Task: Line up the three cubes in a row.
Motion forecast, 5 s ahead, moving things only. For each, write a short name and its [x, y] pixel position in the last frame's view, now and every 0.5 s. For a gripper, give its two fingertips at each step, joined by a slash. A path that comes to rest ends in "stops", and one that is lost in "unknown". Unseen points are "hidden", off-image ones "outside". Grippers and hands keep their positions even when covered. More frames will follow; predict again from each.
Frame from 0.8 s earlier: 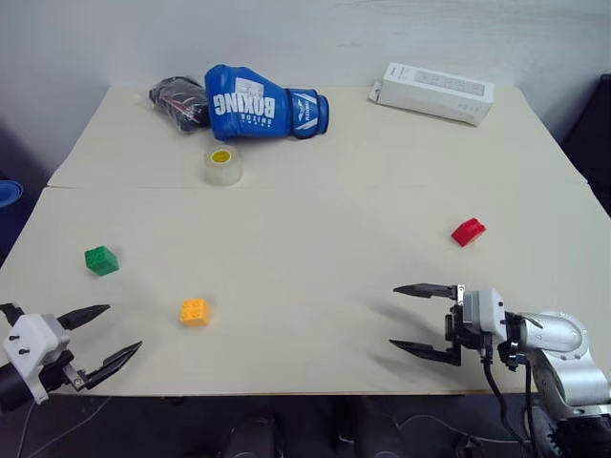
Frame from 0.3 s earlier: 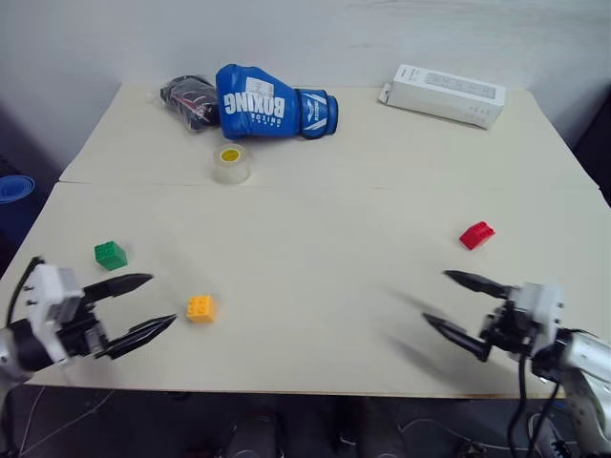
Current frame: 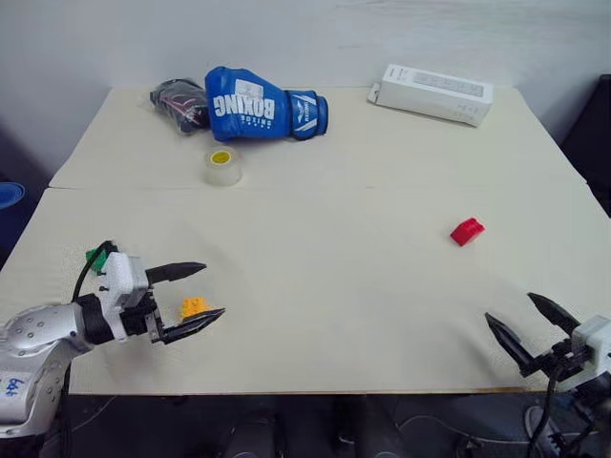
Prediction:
red toy brick: [468, 232] [468, 232] [464, 228] [391, 255] [361, 275] [358, 292] stops
green toy brick: [101, 260] [101, 260] [101, 260] [101, 260] [101, 260] [101, 260] [101, 260] [101, 260] [101, 260] [100, 257] [161, 263]
left gripper: [207, 265]/[225, 309] [246, 254]/[258, 303] [255, 255]/[266, 303] [252, 262]/[261, 312] [244, 264]/[253, 315] [232, 264]/[243, 312] [121, 286]/[145, 316] [11, 307]/[48, 310] [54, 260]/[101, 250] [77, 250]/[117, 246] [155, 258]/[174, 263]
right gripper: [527, 293]/[485, 313] [498, 200]/[462, 221] [466, 209]/[446, 220] [379, 241]/[376, 260] [342, 256]/[347, 286] [337, 259]/[346, 303] [361, 251]/[360, 298] [380, 245]/[368, 293] [368, 239]/[354, 288] [362, 241]/[348, 289] [384, 254]/[372, 305]

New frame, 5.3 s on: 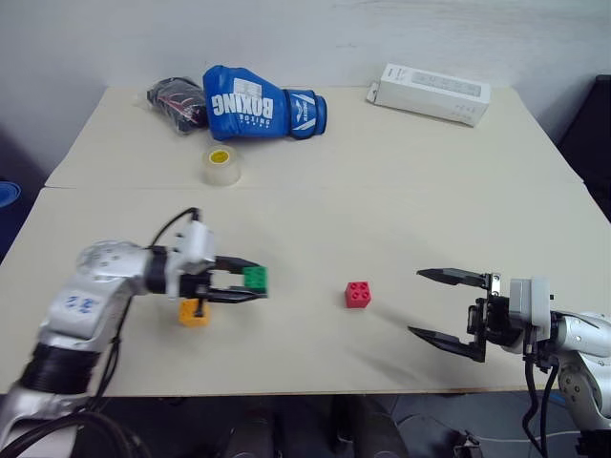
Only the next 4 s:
green toy brick: [255, 281] [309, 294] [301, 297] [296, 299] stops
yellow toy brick: [196, 312] [196, 312] [196, 312] [196, 312] [196, 312] [196, 312] [214, 304] [236, 293] [234, 296]
left gripper: [263, 267]/[266, 295] [316, 282]/[315, 306] [311, 276]/[309, 312] [278, 273]/[276, 318] [200, 277]/[206, 321] [181, 282]/[186, 323] [215, 290]/[214, 317] [238, 280]/[236, 302] [236, 282]/[234, 304]
right gripper: [416, 272]/[408, 327] [415, 271]/[401, 325] [415, 268]/[400, 321] [407, 264]/[394, 317] [388, 264]/[378, 319] [376, 265]/[368, 322] [379, 265]/[370, 320] [382, 263]/[372, 318] [382, 261]/[372, 316]

